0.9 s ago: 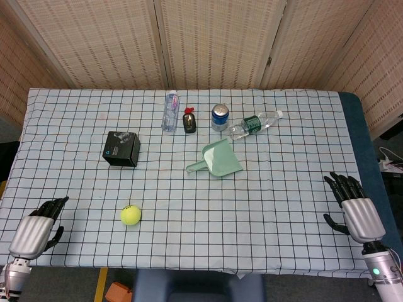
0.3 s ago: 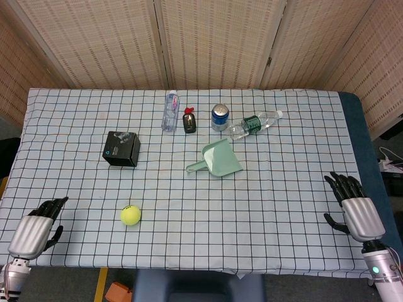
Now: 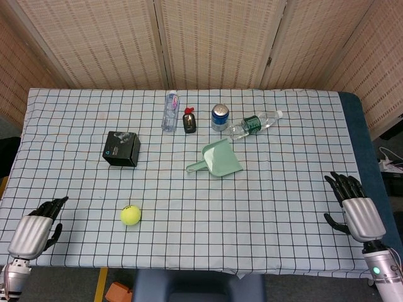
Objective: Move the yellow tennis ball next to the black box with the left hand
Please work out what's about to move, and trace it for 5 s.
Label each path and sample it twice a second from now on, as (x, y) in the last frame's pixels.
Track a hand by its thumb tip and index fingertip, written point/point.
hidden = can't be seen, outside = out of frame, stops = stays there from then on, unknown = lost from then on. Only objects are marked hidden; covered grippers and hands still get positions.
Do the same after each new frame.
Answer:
yellow tennis ball: (130, 215) (130, 215) (130, 215) (130, 215) (130, 214) (129, 209) (126, 201) (125, 192) (123, 181) (124, 176) (123, 170)
left robot hand: (60, 224)/(68, 197) (77, 229)/(89, 207) (101, 237)/(116, 220) (121, 237)/(137, 223) (128, 232)/(143, 219) (131, 227)/(144, 214) (128, 218)/(142, 210) (127, 209)/(141, 201) (127, 200)/(140, 193) (129, 192)/(141, 186) (129, 189)/(138, 176)

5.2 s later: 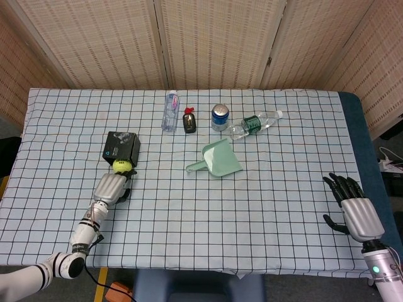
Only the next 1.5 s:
left robot hand: (129, 189)/(137, 172) (130, 190)/(137, 165) (126, 191)/(134, 165) (93, 201)/(102, 175)

